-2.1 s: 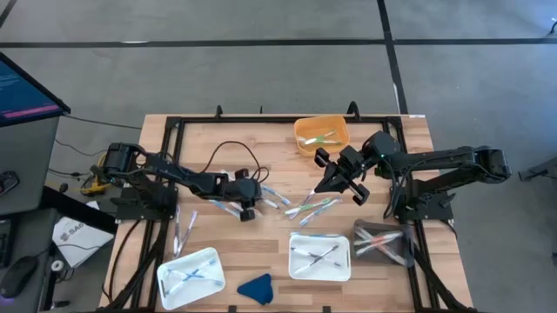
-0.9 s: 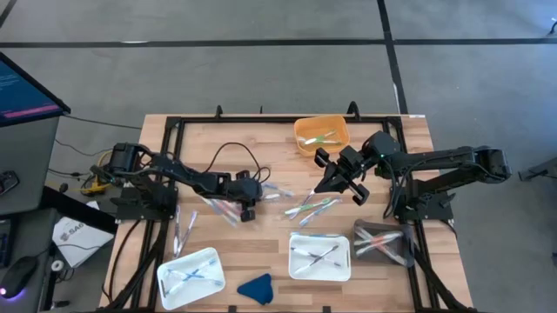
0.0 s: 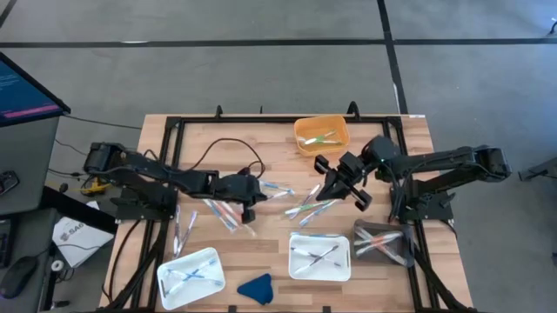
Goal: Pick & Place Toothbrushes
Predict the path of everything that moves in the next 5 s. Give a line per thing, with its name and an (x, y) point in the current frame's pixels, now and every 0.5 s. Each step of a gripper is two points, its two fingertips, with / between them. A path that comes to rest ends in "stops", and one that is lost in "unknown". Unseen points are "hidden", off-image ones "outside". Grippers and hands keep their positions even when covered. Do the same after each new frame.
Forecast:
purple wrapped toothbrush: (265, 198) (278, 210) (309, 241) (317, 244) (319, 247) (313, 251) stops
robot's left gripper: (266, 198)/(266, 198) (277, 211)/(277, 211) (308, 242)/(308, 242) (322, 250)/(322, 250) (318, 247)/(318, 247) (318, 253)/(318, 253) (318, 251)/(318, 252) (318, 248)/(319, 255) (328, 243)/(328, 250) (304, 204)/(306, 210) (282, 193)/(284, 197)
robot's right gripper: (316, 198)/(316, 198) (324, 207)/(324, 207) (333, 210)/(333, 210) (340, 197)/(340, 197) (340, 195)/(340, 195) (340, 195)/(340, 195) (340, 195)/(340, 195) (340, 195)/(340, 195) (340, 195)/(340, 195) (337, 180)/(337, 180) (335, 159)/(335, 159)

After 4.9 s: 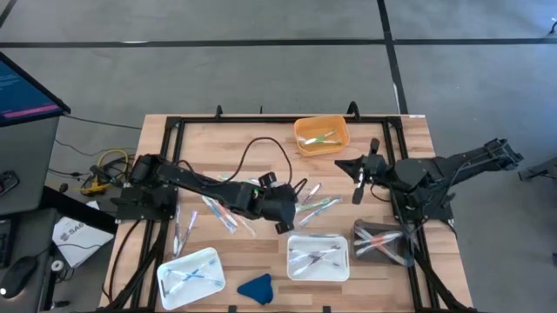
green wrapped toothbrush: (240, 183) hidden (240, 183) (240, 183) (242, 185) (245, 193) (260, 201) (271, 207) stops
blue wrapped toothbrush: (272, 186) (272, 186) (272, 186) (272, 186) (272, 186) (275, 165) (275, 160) stops
robot's left gripper: (289, 196)/(290, 201) (251, 175)/(253, 177) (241, 174)/(244, 178) (239, 181)/(244, 190) (242, 184)/(245, 191) (245, 192)/(246, 193) (261, 202)/(262, 202) (267, 210)/(267, 210) (269, 209)/(269, 210) stops
robot's right gripper: (335, 162)/(335, 162) (329, 164)/(329, 164) (321, 167)/(321, 167) (320, 168)/(320, 168) (320, 168)/(320, 168) (319, 171)/(319, 171) (300, 196)/(300, 191) (289, 213)/(286, 199) (282, 212)/(280, 199) (284, 208)/(283, 195) (284, 205)/(283, 198)

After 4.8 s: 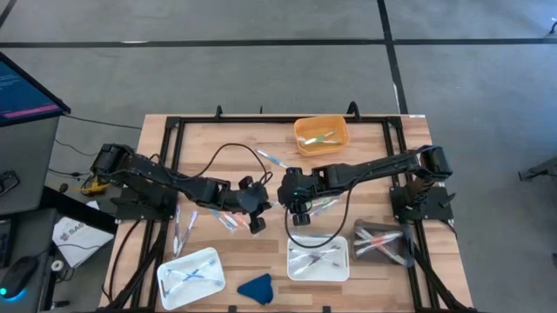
green wrapped toothbrush: (274, 204) (274, 204) (273, 199) (272, 175) (295, 153) (315, 135) (323, 133) (320, 132) stops
robot's right gripper: (284, 206)/(283, 197) (284, 202)/(284, 201) (284, 199)/(284, 198) (287, 178)/(287, 177) (314, 147)/(314, 147) (327, 144)/(328, 143) (335, 139)/(336, 139) (329, 136)/(330, 136) (331, 138)/(332, 134) (323, 134)/(326, 127) (313, 139)/(314, 138)

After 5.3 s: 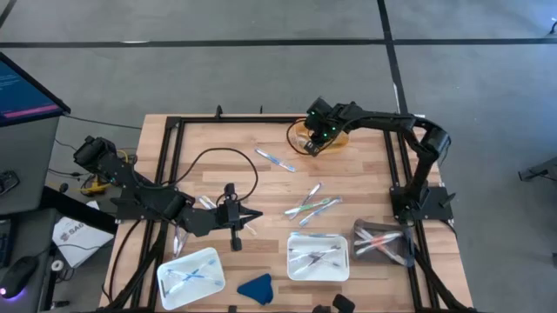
robot's left gripper: (263, 213)/(263, 213) (263, 214)/(263, 214) (263, 214)/(263, 215) (263, 214)/(263, 215) (263, 214)/(263, 215) (263, 214)/(263, 215) (263, 214)/(263, 215) (260, 240)/(260, 240) (260, 239)/(259, 239) (260, 239)/(260, 239) (262, 234)/(262, 235)
robot's right gripper: (312, 142)/(312, 142) (311, 145)/(311, 145) (310, 142)/(310, 142) (306, 146)/(306, 146) (303, 150)/(303, 150) (297, 172)/(297, 172) (293, 205)/(293, 205) (307, 225)/(307, 225) (332, 243)/(332, 243) (323, 229)/(323, 229) (317, 208)/(317, 208)

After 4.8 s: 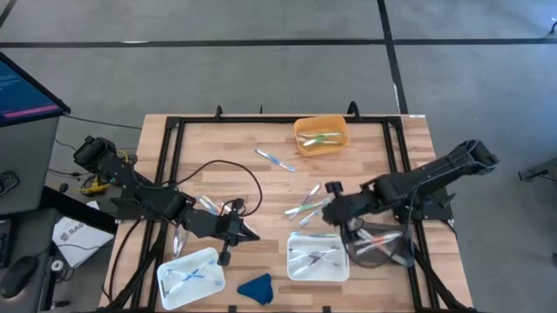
blue wrapped toothbrush: (275, 160) (275, 160) (275, 160) (275, 160) (275, 160) (275, 160) (275, 160) (275, 161) (276, 166) (279, 174) (281, 183)
robot's left gripper: (260, 239)/(260, 239) (263, 231)/(263, 231) (262, 231)/(262, 231) (263, 224)/(263, 224) (269, 166)/(269, 166) (271, 143)/(273, 146) (278, 140)/(283, 143) (272, 151)/(272, 151) (272, 162)/(272, 162) (274, 173)/(274, 173) (275, 183)/(275, 183)
robot's right gripper: (323, 219)/(323, 219) (312, 196)/(312, 196) (302, 183)/(302, 183) (295, 162)/(295, 162) (303, 157)/(303, 157) (307, 162)/(307, 162) (307, 164)/(307, 164) stops

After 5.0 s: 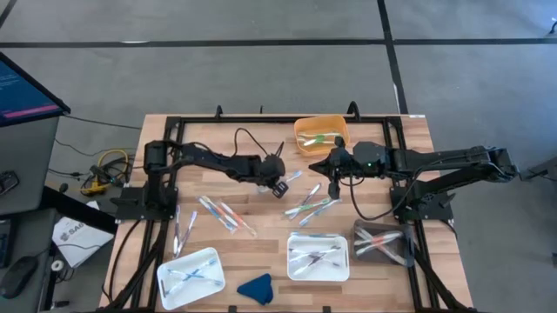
robot's left gripper: (275, 183)/(275, 183) (270, 182)/(270, 182) (261, 186)/(265, 191) (269, 190)/(274, 197) (268, 190)/(273, 198) (270, 194)/(271, 195) (271, 191)/(271, 192) (274, 184)/(274, 185) (272, 185)/(272, 186) (280, 193)/(280, 194) (269, 196)/(269, 197)

